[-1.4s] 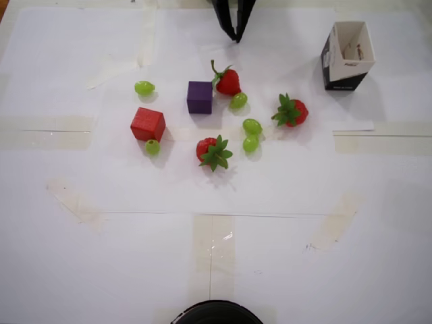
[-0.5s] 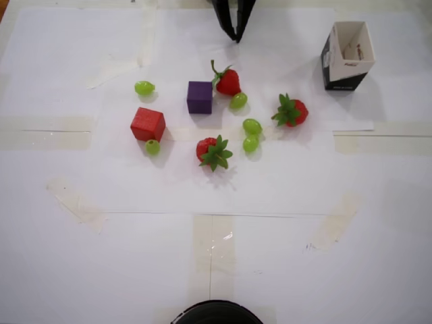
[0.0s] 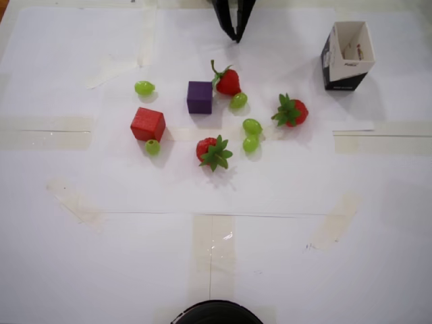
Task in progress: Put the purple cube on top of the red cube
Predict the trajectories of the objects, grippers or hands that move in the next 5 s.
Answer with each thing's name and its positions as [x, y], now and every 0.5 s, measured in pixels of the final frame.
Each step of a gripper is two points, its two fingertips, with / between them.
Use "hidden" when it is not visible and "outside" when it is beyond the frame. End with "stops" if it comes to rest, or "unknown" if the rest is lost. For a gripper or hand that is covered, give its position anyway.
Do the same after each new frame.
black robot gripper: [234, 39]/[238, 42] [234, 39]/[238, 42] [234, 39]/[238, 42] [230, 31]/[235, 34] [225, 18]/[230, 22] [216, 11]/[221, 15] [202, 18]/[208, 22] [201, 45]/[206, 49] [191, 63]/[203, 68] [174, 70]/[203, 76] [166, 76]/[212, 83]

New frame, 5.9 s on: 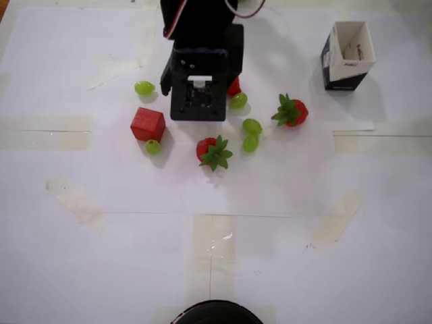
purple cube: hidden [202, 97] hidden hidden hidden [143, 91] [140, 103] [138, 108] stops
green grape: [153, 147] [153, 147] [153, 147] [153, 147] [153, 147] [153, 147] [153, 147] [153, 147] [153, 147] [156, 153] [154, 156]
black robot gripper: [165, 94]/[220, 99] [184, 98]/[217, 100] [182, 92]/[211, 95] [174, 84]/[204, 88] [156, 86]/[187, 91] [132, 93]/[165, 100] [124, 105]/[156, 112] [121, 109]/[154, 116] [124, 108]/[156, 114] [124, 113]/[157, 122] [109, 111]/[170, 122]

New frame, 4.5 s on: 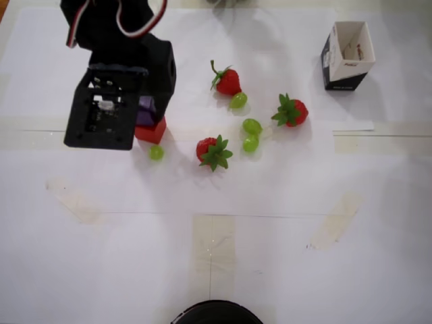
purple cube: [142, 108] [141, 107] [140, 107] [140, 107] [140, 107] [140, 107] [142, 106] [144, 105] [198, 106] [225, 106] [225, 106]
red cube: [149, 126] [149, 126] [149, 126] [149, 126] [149, 126] [149, 126] [149, 126] [149, 126] [151, 125] [164, 110] [171, 101]
green grape: [156, 153] [154, 156] [152, 159] stops
red toy strawberry: [227, 81] [227, 81] [227, 81] [227, 81] [227, 81] [227, 81] [227, 81] [227, 81] [239, 77] stops
black robot gripper: [124, 113]/[157, 122] [109, 111]/[170, 122] [105, 77]/[178, 92] [161, 40]/[198, 49] [203, 41]/[210, 46] [206, 51]/[210, 55] [207, 52]/[211, 56] [208, 50]/[212, 54] [209, 50]/[213, 54] [208, 50]/[212, 54] [200, 31]/[204, 36]

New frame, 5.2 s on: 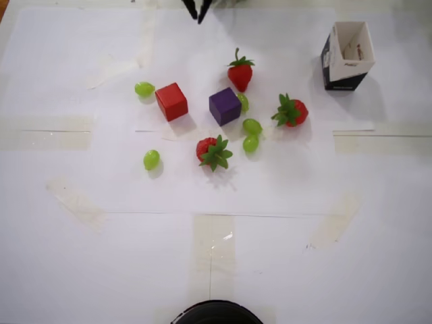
red cube: [171, 101] [171, 101] [171, 101] [171, 101] [171, 101] [171, 101] [171, 101] [177, 99] [185, 91] [195, 77] [216, 75]
black robot gripper: [195, 19]/[199, 24] [182, 22]/[188, 26] [178, 72]/[185, 72] [157, 86]/[174, 79] [149, 97]/[176, 85] [149, 106]/[185, 89] [149, 116]/[194, 93] [160, 110]/[194, 93] [170, 101]/[198, 87] [179, 87]/[208, 73] [198, 86]/[229, 71]

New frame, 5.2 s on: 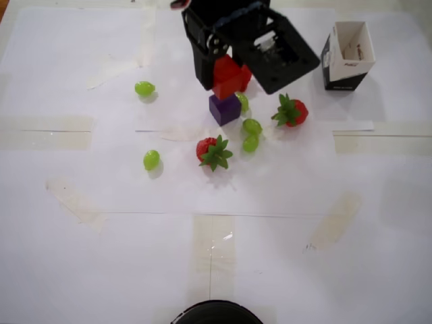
purple cube: [225, 106] [225, 106] [225, 106] [225, 106] [227, 108] [228, 109] [230, 109] [217, 85] [203, 64] [197, 67] [190, 70]
red cube: [227, 78] [227, 90] [211, 90] [190, 90] stops
black robot gripper: [208, 89]/[240, 74] [209, 101]/[240, 85] [194, 103]/[239, 88] [176, 106]/[242, 91] [191, 112]/[247, 98] [206, 118]/[251, 105] [214, 118]/[245, 110] [202, 95]/[232, 87] [187, 75]/[218, 67] [180, 78]/[211, 69] [173, 80]/[205, 71]

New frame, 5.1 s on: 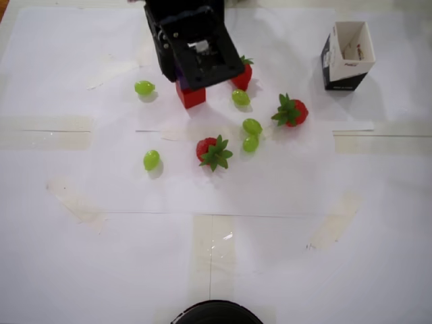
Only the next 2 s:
black robot gripper: [172, 81]/[203, 72] [164, 85]/[206, 75] [151, 86]/[216, 79] [156, 37]/[233, 43] [191, 32]/[239, 33]

